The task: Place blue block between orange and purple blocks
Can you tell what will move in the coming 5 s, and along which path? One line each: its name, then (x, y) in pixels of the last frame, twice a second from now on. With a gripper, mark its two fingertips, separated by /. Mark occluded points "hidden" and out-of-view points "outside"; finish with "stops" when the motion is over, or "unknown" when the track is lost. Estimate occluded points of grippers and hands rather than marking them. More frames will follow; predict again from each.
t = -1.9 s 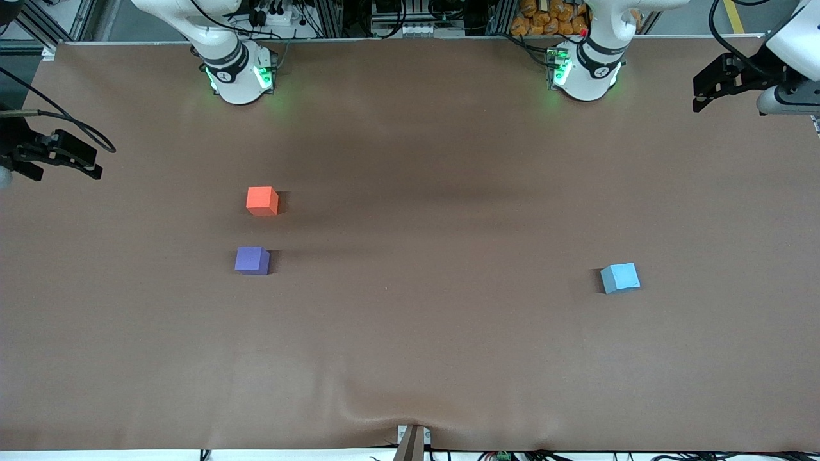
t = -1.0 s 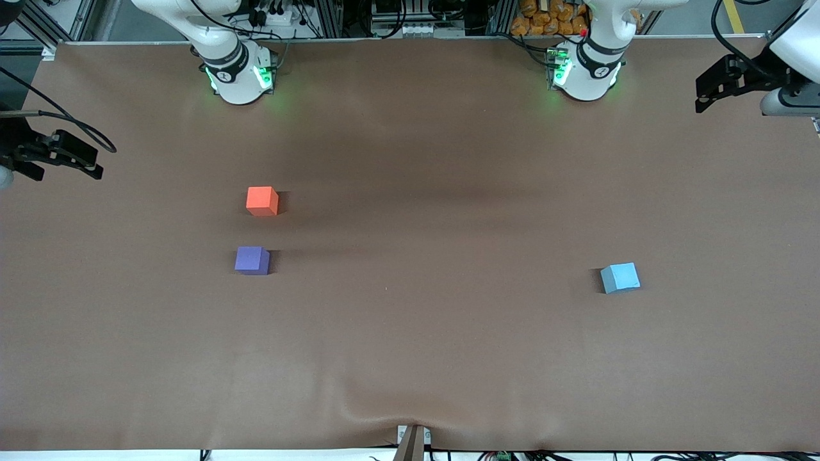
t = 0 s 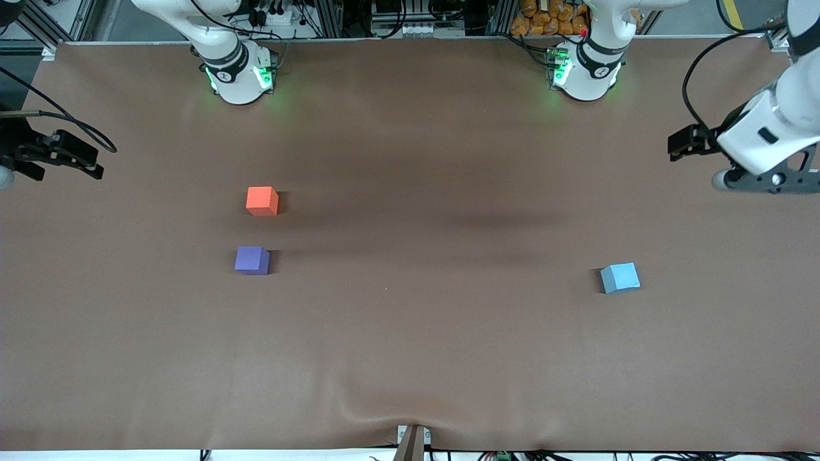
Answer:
light blue block: (620, 278) (620, 278) (620, 278) (620, 278) (620, 278) (620, 278) (620, 278) (620, 278) (623, 281) (628, 287) (598, 282)
robot's left gripper: (673, 157)/(729, 159) (646, 200)/(697, 204) (625, 250)/(670, 250) (636, 277)/(676, 271) (618, 277)/(655, 273) (612, 275)/(648, 272) (601, 277)/(636, 276) (603, 278)/(638, 277) (610, 282)/(631, 282) (616, 289)/(637, 289) (606, 289)/(627, 288)

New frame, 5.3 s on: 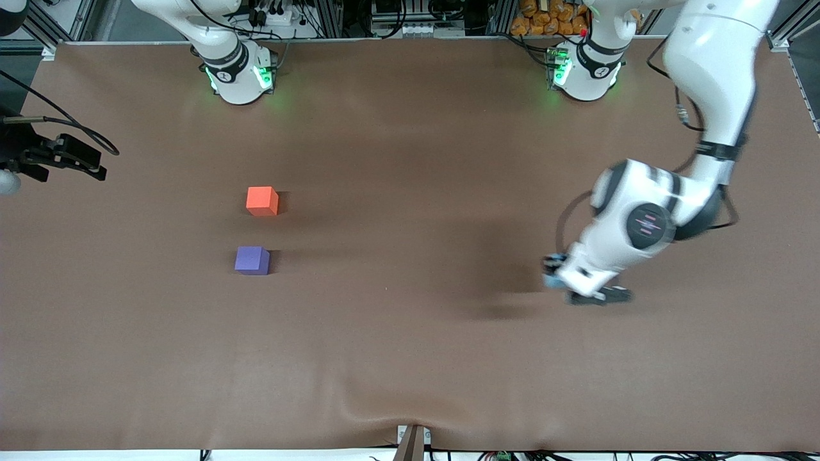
light blue block: (561, 273) hidden hidden (395, 193) (395, 193) (395, 193) (395, 193) (395, 193) (380, 195) (357, 198) (333, 201)
robot's left gripper: (550, 272)/(571, 270) (421, 204)/(441, 205) (384, 181)/(403, 183) (364, 185)/(398, 189) (390, 146)/(435, 150) (493, 100)/(548, 102) (655, 105)/(721, 101) (724, 108)/(787, 105) (662, 135)/(711, 136) (632, 142)/(677, 141) (659, 154)/(707, 153)
robot's right gripper: (49, 177)/(102, 176) (58, 183)/(110, 181) (93, 192)/(141, 187) (144, 188)/(191, 181) (174, 180)/(220, 179) (224, 170)/(268, 174) (329, 167)/(365, 177) (372, 172)/(403, 184) (378, 182)/(407, 195) (383, 188)/(406, 197) (351, 183)/(370, 191)

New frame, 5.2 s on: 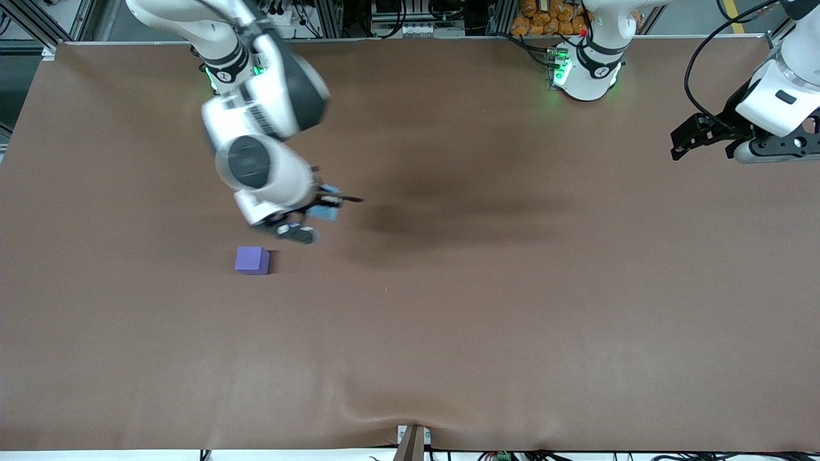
light blue block: (324, 202) (284, 217) (255, 228) stops
robot's left gripper: (674, 157)/(724, 154) (649, 149)/(699, 149) (655, 144)/(706, 144) (654, 147)/(706, 147) (659, 167)/(713, 167) (670, 143)/(726, 143) (678, 134)/(735, 134) (680, 131)/(737, 133) (693, 132)/(748, 127) (709, 129)/(765, 130) (703, 123)/(760, 127)
robot's right gripper: (312, 196)/(331, 201) (230, 222)/(247, 222) (240, 226)/(257, 225) (240, 228)/(256, 227) (238, 230)/(253, 229) (242, 230)/(257, 228) (241, 230)/(260, 228) (216, 236)/(251, 233) (96, 243)/(141, 241) (24, 207)/(79, 206) (24, 172)/(80, 172)

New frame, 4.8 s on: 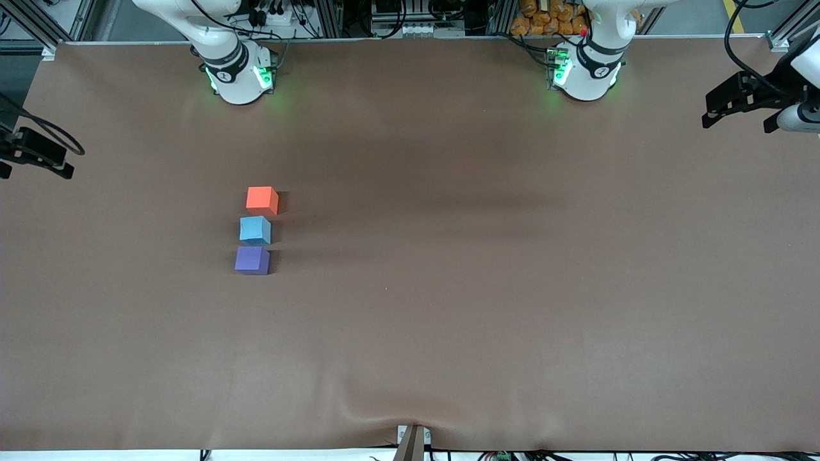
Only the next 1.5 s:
robot's left gripper: (705, 124)/(761, 128) (688, 122)/(744, 126) (679, 121)/(735, 126) (670, 121)/(726, 128)
robot's right gripper: (13, 173)/(71, 174) (39, 165)/(94, 164) stops

